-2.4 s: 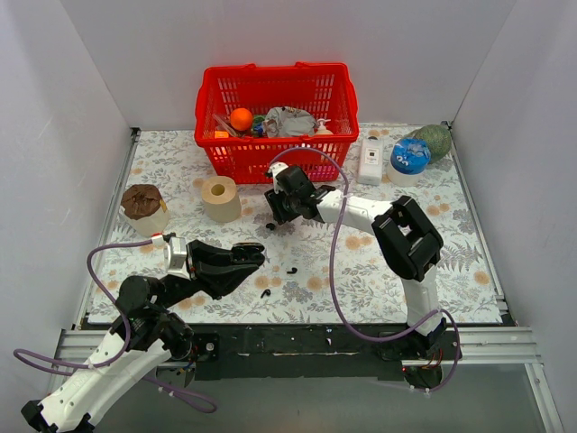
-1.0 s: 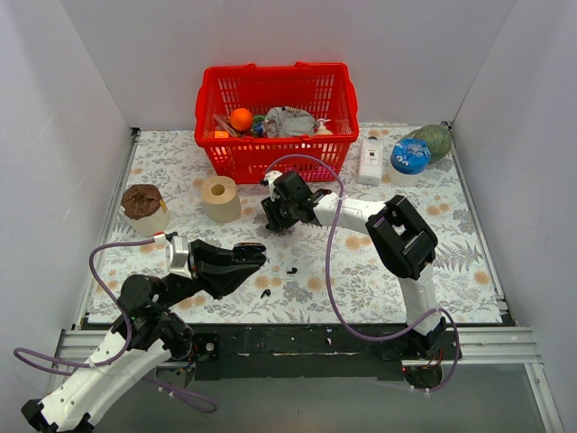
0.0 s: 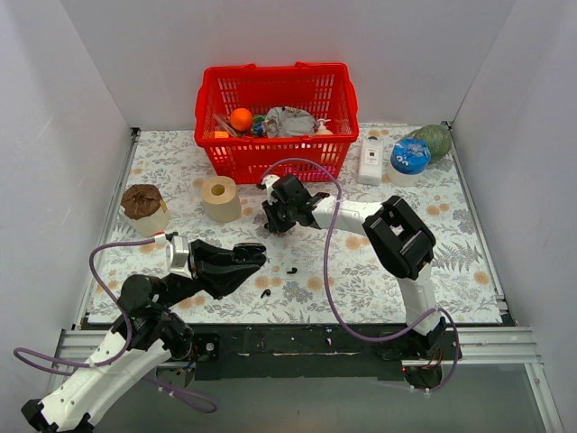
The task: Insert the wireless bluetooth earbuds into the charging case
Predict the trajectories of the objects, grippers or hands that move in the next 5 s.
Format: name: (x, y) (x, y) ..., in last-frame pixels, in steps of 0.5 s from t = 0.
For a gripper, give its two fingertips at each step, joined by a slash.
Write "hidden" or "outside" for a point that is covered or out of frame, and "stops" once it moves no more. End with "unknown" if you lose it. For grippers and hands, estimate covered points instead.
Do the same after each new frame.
black earbud: (270, 226) (287, 226) (316, 222) hidden hidden hidden hidden hidden hidden hidden hidden
black oval charging case: (250, 251) (253, 247) (260, 242) (269, 234) (263, 233) (248, 239) (239, 243) stops
robot's left gripper: (256, 254)/(259, 264) (255, 255)/(257, 264) (263, 246)/(266, 255) (284, 236)/(287, 245) (262, 232)/(266, 241) (250, 239)/(254, 248) (246, 244)/(250, 253) stops
robot's right gripper: (271, 228)/(273, 227) (287, 237)/(289, 236) (322, 220)/(323, 219) (337, 232)/(337, 232) (324, 294)/(332, 285) (294, 340)/(304, 325) (285, 339)/(293, 329) (290, 343)/(297, 333) (291, 346)/(294, 341) (293, 337)/(293, 337) (308, 270)/(308, 270)

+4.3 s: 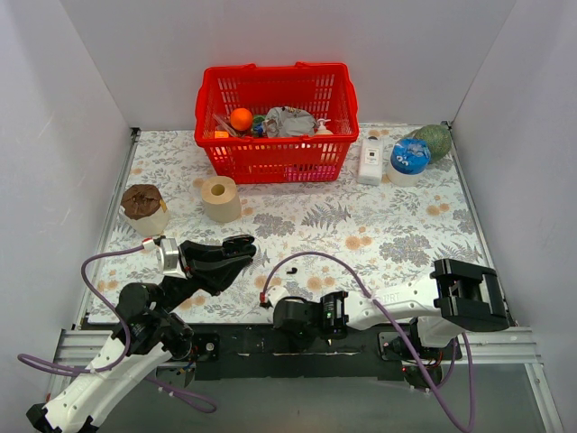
robot's right gripper: (292, 343)/(292, 343) (295, 293)/(295, 293) (323, 256)/(323, 256) (330, 255)/(330, 255) (329, 255)/(340, 261) (321, 238)/(331, 233) (323, 251)/(334, 245) (325, 255)/(335, 249) (323, 259)/(331, 254) (323, 258)/(326, 256) (324, 260)/(324, 260)

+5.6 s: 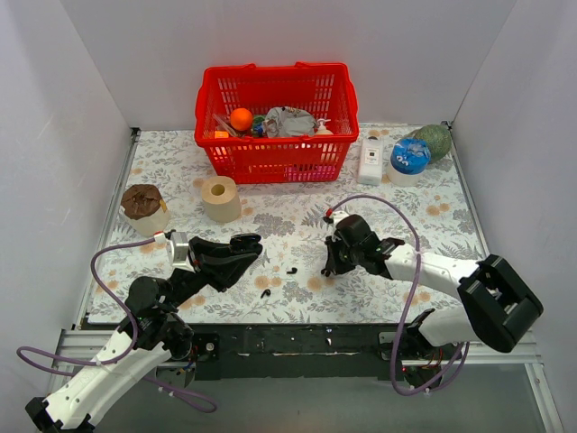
black earbud: (325, 272) (313, 263) (313, 263) (313, 263) (310, 261) (302, 253) (304, 243) (306, 237) stops
robot's right gripper: (327, 266)/(327, 266) (333, 249)/(333, 249) (315, 258)/(323, 254) (313, 266)/(313, 266) (313, 265)/(313, 265) (302, 254)/(302, 254) (312, 245)/(314, 245) (316, 242)/(324, 239) (312, 234)/(319, 231) (317, 229)/(317, 228) (311, 229)/(311, 229)

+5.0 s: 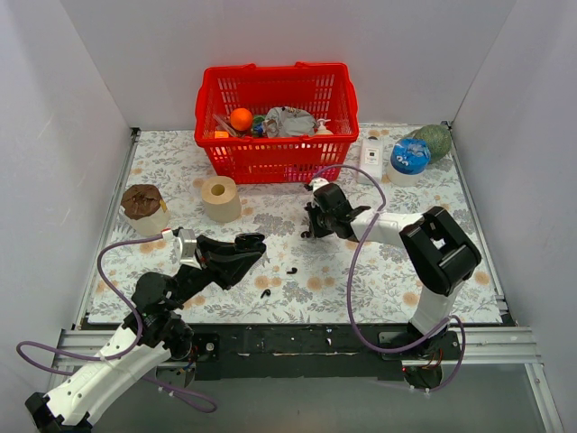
black earbud: (306, 235) (303, 238) (302, 238) (302, 238) (302, 238) (302, 238) (302, 239) (301, 239) (304, 233) (310, 222) (303, 252)
black oval charging case: (250, 243) (250, 243) (250, 243) (249, 243) (249, 243) (249, 243) (248, 243) (248, 243) (249, 244) (252, 243) (278, 255)
robot's left gripper: (256, 244)/(260, 251) (256, 245)/(260, 252) (257, 245)/(261, 252) (255, 245)/(260, 252) (255, 245)/(259, 252) (255, 245)/(259, 252) (255, 245)/(259, 253) (255, 246)/(259, 253) (255, 246)/(259, 254) (257, 245)/(261, 252) (287, 262)/(288, 271)
robot's right gripper: (310, 230)/(310, 230) (309, 237)/(309, 237) (308, 235)/(318, 233) (299, 237)/(309, 235) (304, 233)/(314, 231) (303, 235)/(313, 233) (301, 234)/(308, 233) (298, 235)/(305, 233) (301, 234)/(301, 234) (311, 213)/(311, 213) (308, 251)/(308, 251)

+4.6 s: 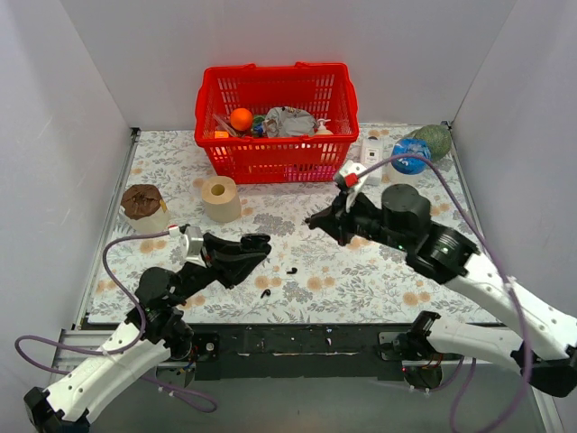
black earbud: (309, 221) (301, 263) hidden hidden hidden hidden hidden hidden hidden hidden hidden
black oval charging case: (255, 243) (286, 260) (288, 266) (288, 270) (288, 271) (289, 270) (290, 268) (288, 265) (284, 265) (294, 249) (307, 237)
robot's left gripper: (261, 245)/(265, 253) (290, 265)/(290, 274) (294, 275)/(292, 284) (295, 277)/(292, 286) (295, 277)/(292, 287) (295, 277)/(293, 286) (295, 274)/(293, 284) (291, 270)/(290, 280) (291, 267)/(290, 277) (293, 250)/(296, 256) (310, 241)/(317, 240)
robot's right gripper: (311, 217)/(311, 217) (302, 260)/(302, 260) (296, 262)/(296, 262) (284, 264)/(284, 264) (282, 267)/(282, 267) (281, 271)/(283, 266) (287, 263)/(293, 250) (308, 232)/(308, 232) (292, 252)/(292, 252) (324, 242)/(324, 242) (345, 263)/(345, 263)

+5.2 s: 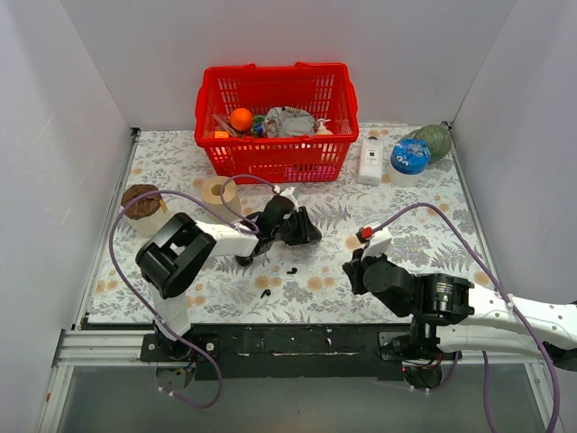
robot's left gripper: (313, 238)/(319, 237) (292, 230)/(318, 226) (245, 237)/(269, 228) (237, 251)/(269, 250) (240, 257)/(242, 256) (231, 276)/(233, 275) (240, 267)/(241, 265) (240, 265)/(248, 260) (227, 259)/(257, 247) (230, 254)/(261, 248) (230, 254)/(258, 251)
robot's right gripper: (344, 265)/(344, 265) (345, 266)/(345, 266) (339, 273)/(340, 273) (329, 282)/(330, 281) stops

